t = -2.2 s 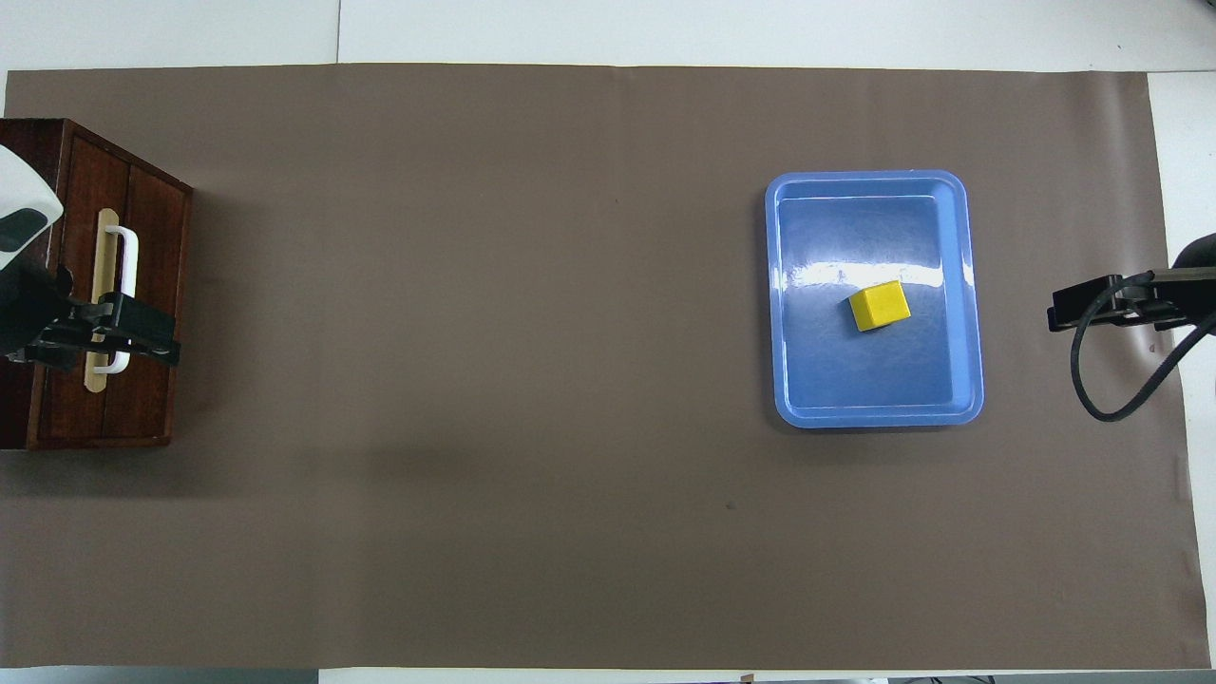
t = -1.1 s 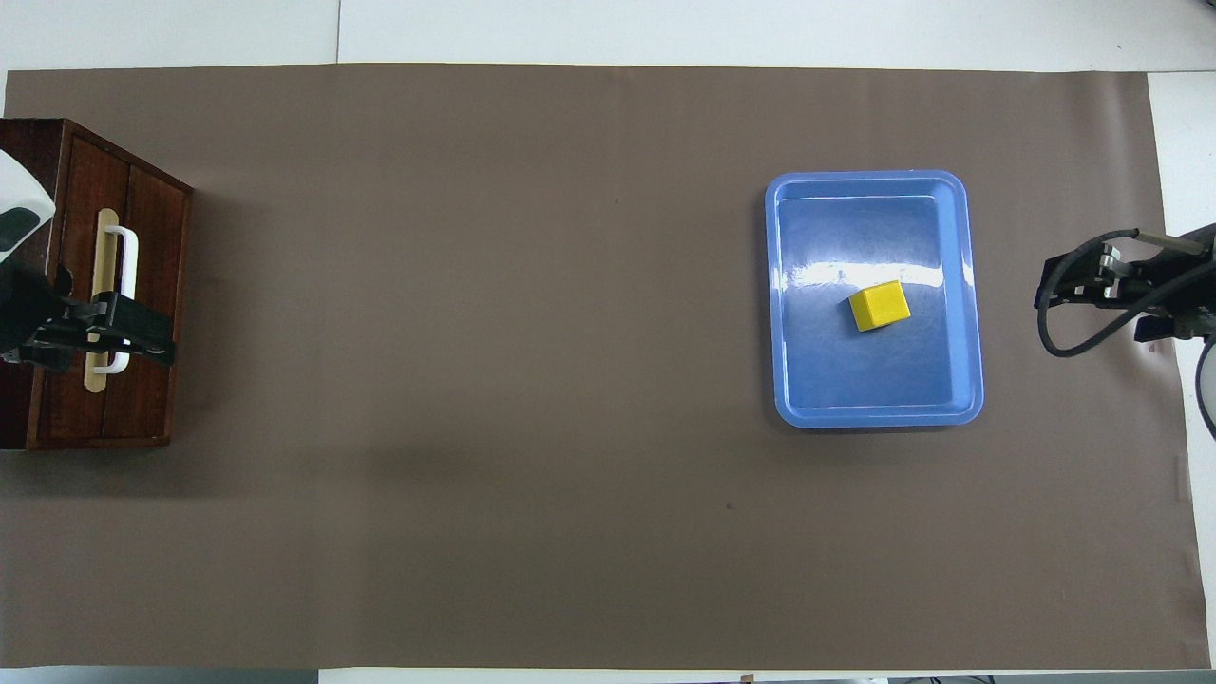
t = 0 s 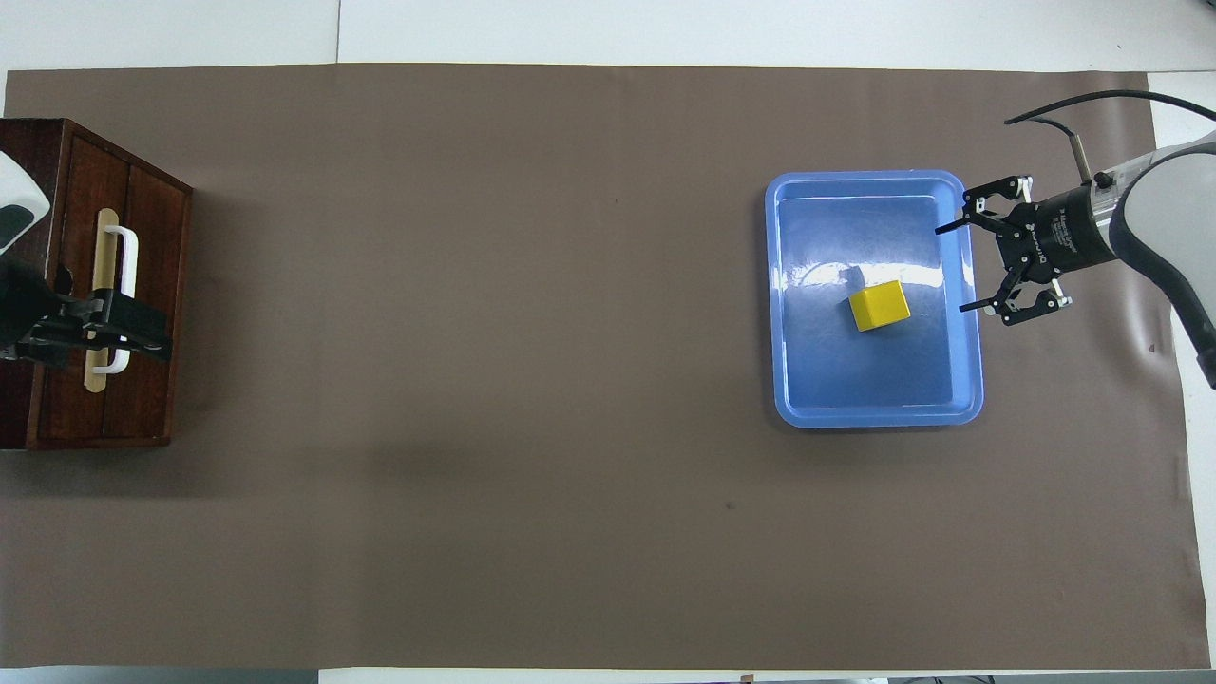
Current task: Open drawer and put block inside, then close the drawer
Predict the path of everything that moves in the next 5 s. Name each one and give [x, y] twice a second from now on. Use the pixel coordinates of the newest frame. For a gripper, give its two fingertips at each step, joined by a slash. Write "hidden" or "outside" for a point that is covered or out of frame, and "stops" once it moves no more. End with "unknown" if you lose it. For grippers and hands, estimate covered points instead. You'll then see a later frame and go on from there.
yellow block: [880, 306] [880, 306] [880, 306] [880, 306] [880, 306] [880, 306] [834, 283] [781, 257] [723, 242] [651, 254] [592, 275]
wooden drawer with white handle: [61, 293] [61, 293] [61, 293] [61, 293] [61, 293] [61, 293] [84, 293] [111, 293] [131, 293] stops
robot's left gripper: [163, 349]/[63, 357] [144, 305]/[37, 310] [181, 282]/[79, 280] [197, 276]/[104, 273] [189, 277]/[98, 275] [204, 280]/[116, 277] [247, 270]/[162, 274] [299, 271]/[216, 279] [318, 269]/[237, 281] [320, 247]/[238, 272] [337, 192]/[306, 270]
robot's right gripper: [962, 303]/[940, 233] [931, 322]/[911, 257] [920, 324]/[900, 262] [898, 329]/[880, 267] [895, 331]/[878, 276] [886, 323]/[874, 287] [888, 306]/[876, 269] [819, 263]/[813, 222] [728, 264]/[725, 223] [659, 278]/[658, 237] [599, 301]/[596, 259]

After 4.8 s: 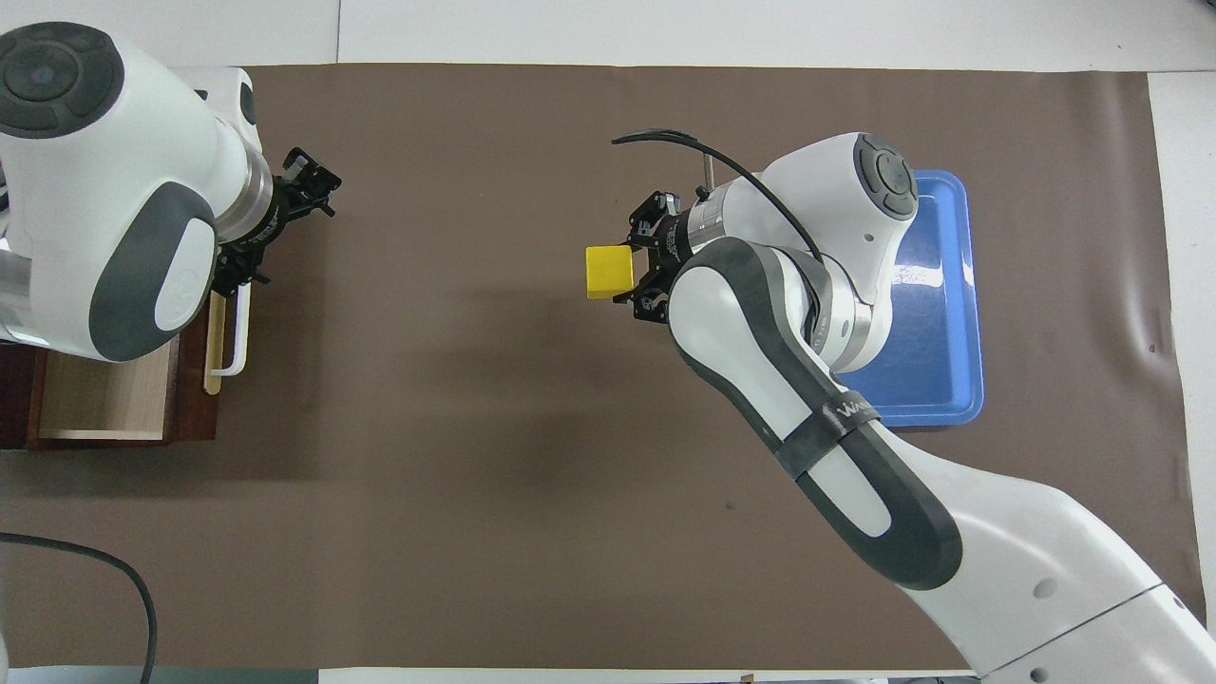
yellow block: [610, 272] [568, 280] [564, 281] [566, 281] [568, 282] [568, 283] [559, 281] [387, 247] [133, 238] [114, 256] [129, 275]
robot's left gripper: [321, 212]/[259, 271] [404, 195]/[401, 278] [535, 229]/[550, 304] [538, 227]/[557, 301] [555, 248]/[571, 319] [553, 262]/[562, 306] [545, 257]/[554, 300] [388, 225]/[393, 273] [115, 206]/[105, 260] [107, 229]/[93, 277] [126, 250]/[114, 296]
robot's right gripper: [623, 295]/[621, 253] [578, 304]/[575, 261] [577, 305]/[574, 263] [579, 304]/[576, 262] [582, 302]/[579, 260] [582, 307]/[579, 265] [600, 308]/[596, 239] [738, 273]/[727, 197] [955, 306]/[904, 240] [1111, 313]/[1024, 269] [1164, 316]/[1061, 298]

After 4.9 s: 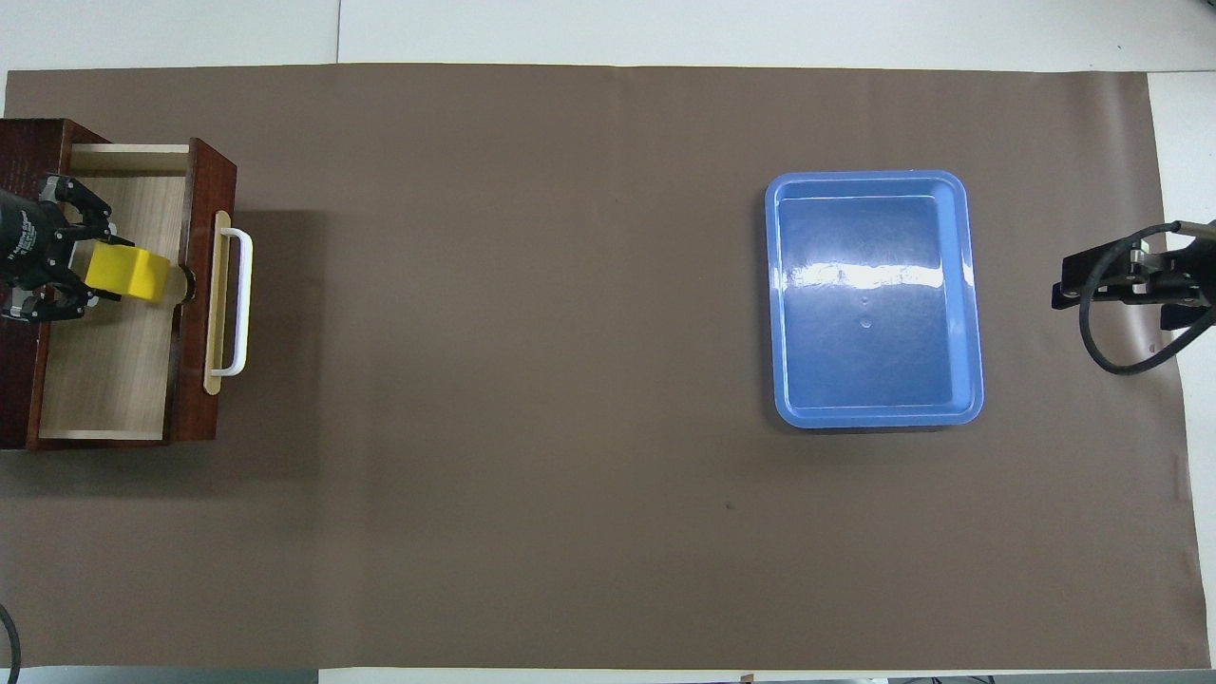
yellow block: [127, 272] [141, 293] [145, 293] [142, 294] [128, 296] hidden hidden hidden hidden hidden hidden
wooden drawer with white handle: [135, 293] [135, 293] [135, 293] [135, 293] [128, 293] [92, 293] [65, 293] stops
robot's left gripper: [119, 245]/[107, 291] [133, 266]/[122, 313] [109, 223]/[90, 305] [212, 225]/[198, 306] [202, 236]/[193, 314] [137, 230]/[130, 309] [77, 232]/[72, 312] [70, 237]/[54, 319] [98, 279]/[28, 352] [158, 302]/[63, 336] [170, 328]/[74, 344]
robot's right gripper: [1164, 316]/[1061, 296] [1174, 313]/[1069, 301] [1175, 310]/[1069, 307] [1168, 309]/[1063, 312] [1162, 312]/[1058, 314] stops

